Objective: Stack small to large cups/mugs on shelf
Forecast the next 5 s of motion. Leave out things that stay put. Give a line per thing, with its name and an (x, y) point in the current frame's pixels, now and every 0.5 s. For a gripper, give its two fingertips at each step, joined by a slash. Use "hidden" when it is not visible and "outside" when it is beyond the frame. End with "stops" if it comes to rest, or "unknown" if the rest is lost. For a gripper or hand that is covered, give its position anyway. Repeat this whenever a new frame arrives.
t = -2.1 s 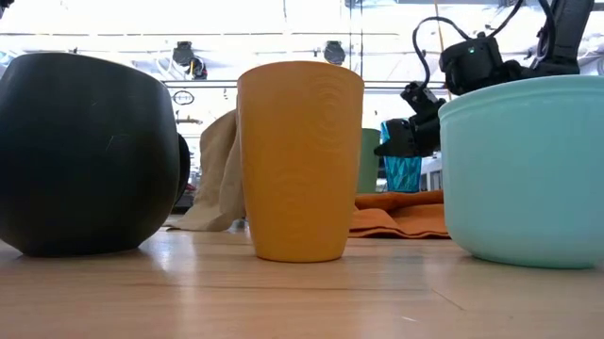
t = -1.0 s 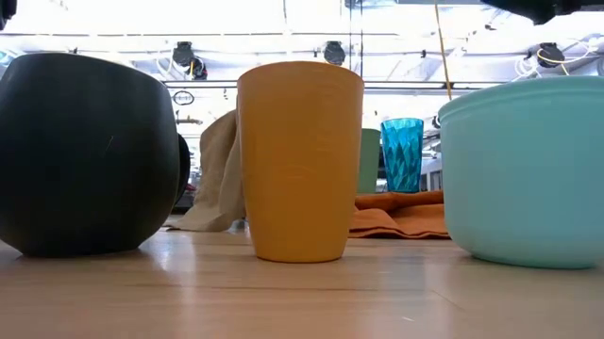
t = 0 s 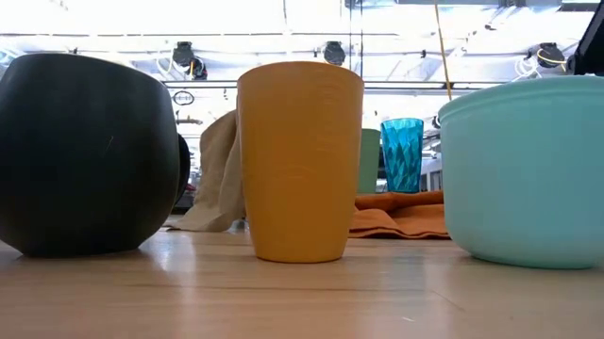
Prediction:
robot's left gripper: outside outside outside outside outside (54, 16)/outside (33, 29)/(17, 5) (59, 29)/outside (112, 57)/(100, 24) (128, 13)/outside outside
robot's right gripper: outside outside outside outside outside/(475, 6) outside/(473, 0) stops

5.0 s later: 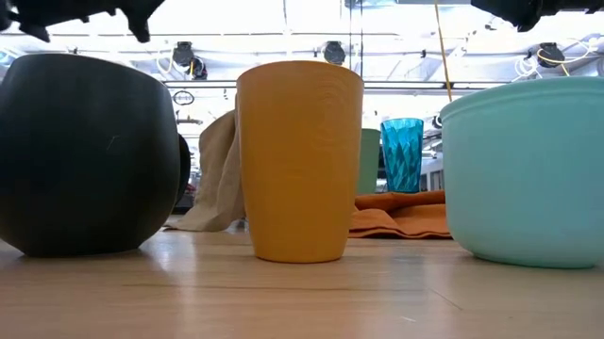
robot's left gripper: outside (210, 9)/outside (194, 13)/outside (148, 49)/(123, 4) (111, 76)/(88, 27) (111, 77)/(105, 27) (106, 90)/(116, 49) (53, 114)/(63, 73) (47, 120)/(55, 80) (81, 127)/(97, 93) (90, 146)/(107, 117)

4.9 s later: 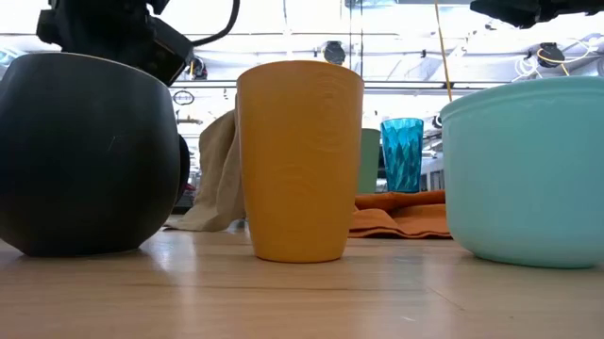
black ceramic mug: (87, 154) (86, 147) (78, 127) (63, 95) (132, 62) (222, 28) (286, 15) (308, 32) (315, 48) (311, 70) hidden
robot's left gripper: (90, 144)/(107, 114) (83, 142)/(92, 124) (80, 139)/(80, 137) (62, 127)/(61, 125) (120, 41)/(121, 39) (186, 3)/(186, 2) (278, 13)/(278, 12) (300, 39)/(300, 38) (297, 47)/(298, 47) (288, 65)/(289, 65) (283, 86)/(284, 86)

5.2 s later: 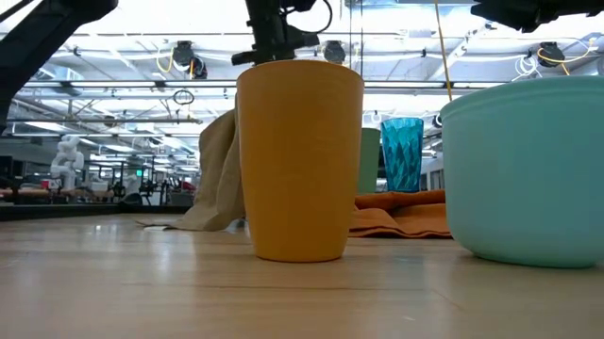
robot's left gripper: (282, 93)/(283, 93) (283, 106)/(283, 106) (281, 121)/(282, 121) (283, 129)/(283, 128) (283, 130)/(284, 130) (282, 133)/(283, 133) (283, 142)/(283, 142) (279, 143)/(280, 143) (279, 143)/(280, 143) (279, 146)/(279, 146) (284, 147)/(285, 147)

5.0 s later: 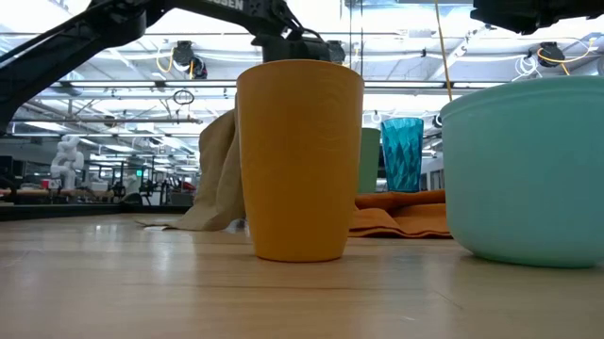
robot's left gripper: (284, 147)/(285, 147) (284, 147)/(286, 147) (284, 147)/(291, 146) (283, 147)/(292, 145) (282, 143)/(292, 140) (288, 132)/(297, 129) (293, 75)/(301, 66) outside outside outside outside
robot's right gripper: (472, 2)/(470, 14) (472, 2)/(470, 14) (472, 2)/(470, 14) (472, 4)/(470, 15) (472, 4)/(470, 14) (472, 3)/(470, 14) (472, 1)/(470, 12) outside outside outside outside

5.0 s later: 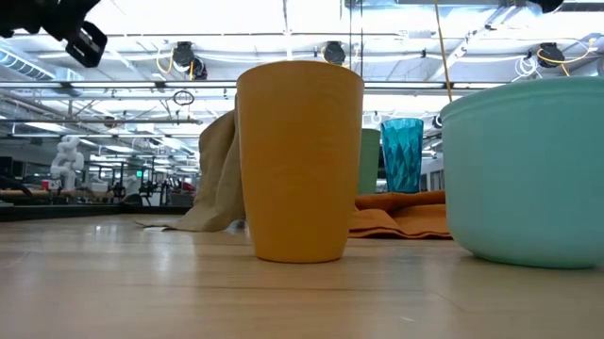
robot's left gripper: outside (117, 7)/outside (121, 22)/(110, 11) (121, 21)/(110, 9) (123, 23)/(113, 11) (123, 23)/(113, 12) outside outside outside outside (284, 51)/(287, 8)

